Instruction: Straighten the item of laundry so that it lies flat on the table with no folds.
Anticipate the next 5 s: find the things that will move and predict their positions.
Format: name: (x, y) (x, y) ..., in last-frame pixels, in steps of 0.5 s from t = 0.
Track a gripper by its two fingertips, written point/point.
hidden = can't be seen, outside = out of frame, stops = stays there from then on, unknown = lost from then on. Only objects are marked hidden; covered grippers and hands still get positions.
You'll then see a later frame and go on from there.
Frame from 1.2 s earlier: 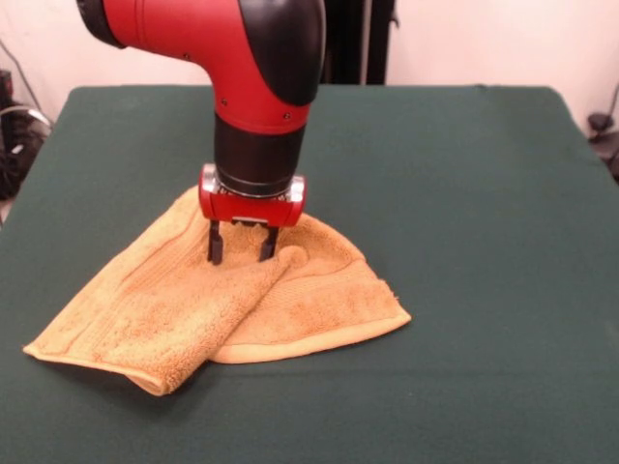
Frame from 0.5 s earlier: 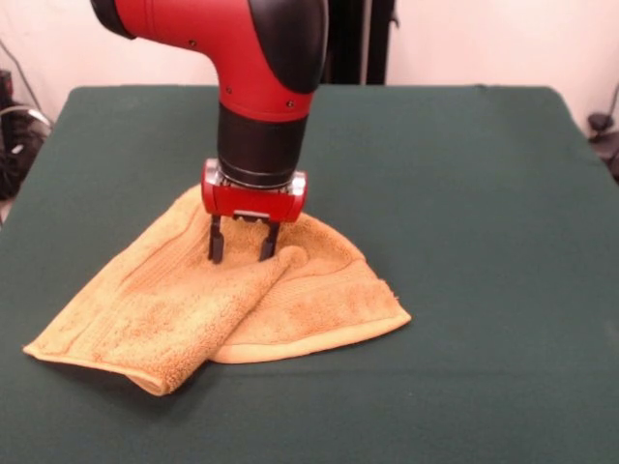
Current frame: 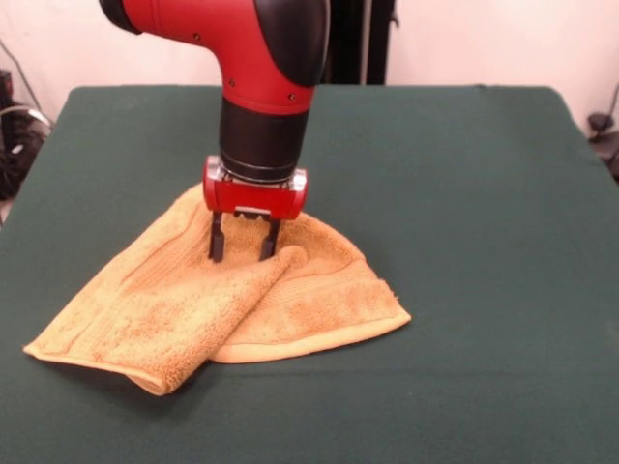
orange towel: (216, 291) (217, 288) (218, 288) (218, 287) (222, 280) stops
gripper: (264, 265)/(227, 261) (267, 261)/(230, 257) (267, 261)/(230, 256) (268, 256)/(232, 251) (271, 247)/(236, 242) stops

